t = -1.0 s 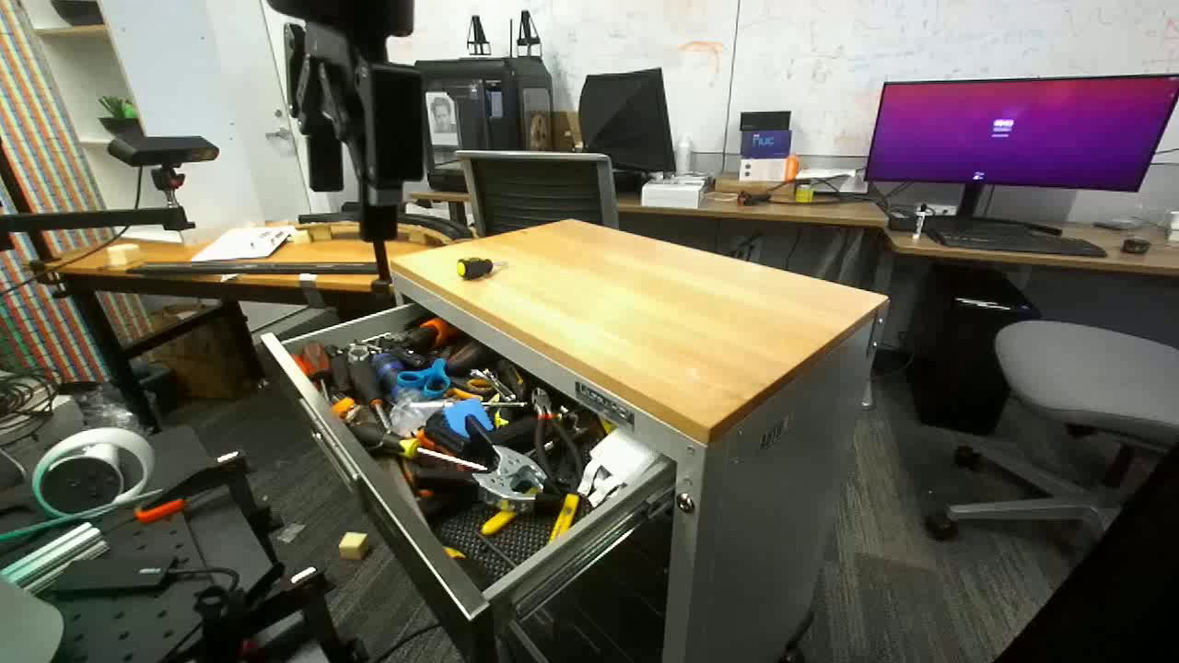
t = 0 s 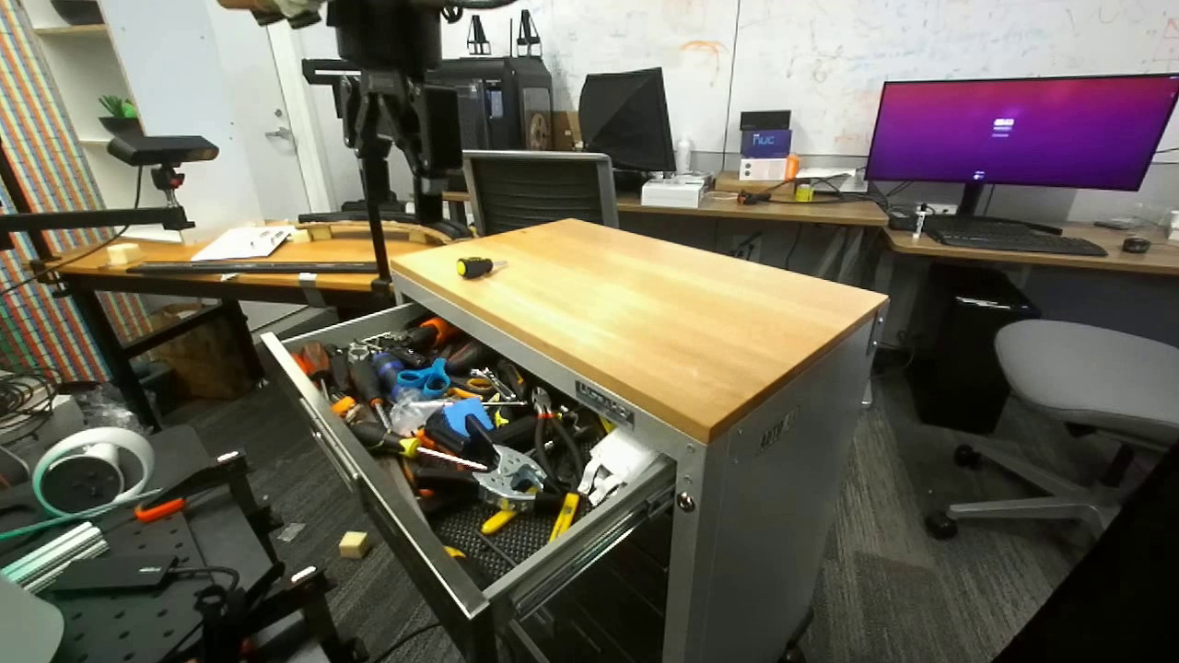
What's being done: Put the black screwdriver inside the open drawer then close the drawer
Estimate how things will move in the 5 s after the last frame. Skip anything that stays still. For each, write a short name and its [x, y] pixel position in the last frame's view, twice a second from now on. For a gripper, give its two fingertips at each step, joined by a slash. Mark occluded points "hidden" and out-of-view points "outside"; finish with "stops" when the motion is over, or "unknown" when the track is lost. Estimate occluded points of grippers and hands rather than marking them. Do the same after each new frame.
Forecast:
black and yellow screwdriver: [477, 267] [477, 267] [477, 267] [477, 267] [478, 268] [484, 272] [474, 300] [457, 358] [459, 387] stops
gripper: [429, 226]/[381, 207] [443, 234]/[396, 228] [485, 250]/[442, 240] [490, 269]/[449, 258] [495, 274]/[466, 268] [499, 278]/[484, 277] [490, 306]/[474, 304] [473, 336]/[446, 330] [436, 401]/[396, 380] [328, 491]/[307, 464] [362, 509]/[361, 508]

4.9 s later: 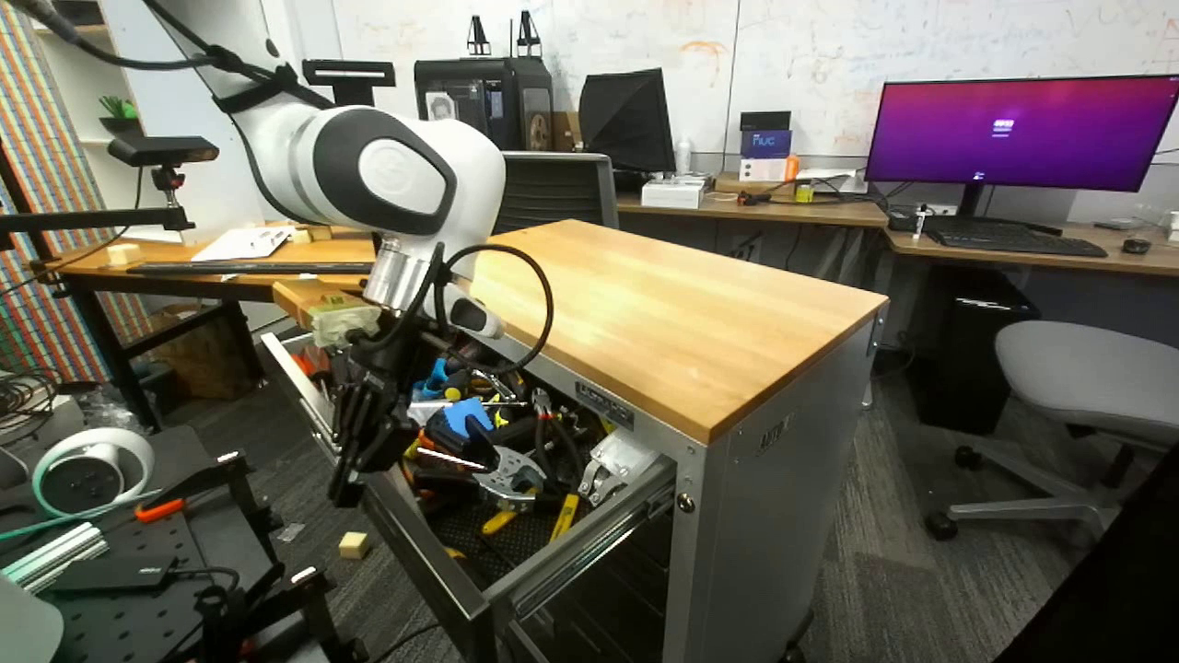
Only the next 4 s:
black and yellow screwdriver: [459, 387] [478, 380] [512, 367] hidden hidden hidden hidden hidden hidden
metal tool drawer: [461, 435] [474, 428] [499, 414] [518, 405] [527, 400] stops
gripper: [348, 509]/[341, 502] [388, 499]/[388, 499] [443, 458]/[443, 458] [478, 429]/[477, 428] [504, 427]/[503, 427] [530, 404]/[528, 404] [541, 393]/[537, 393] [519, 387]/[484, 389] [490, 251]/[434, 261]

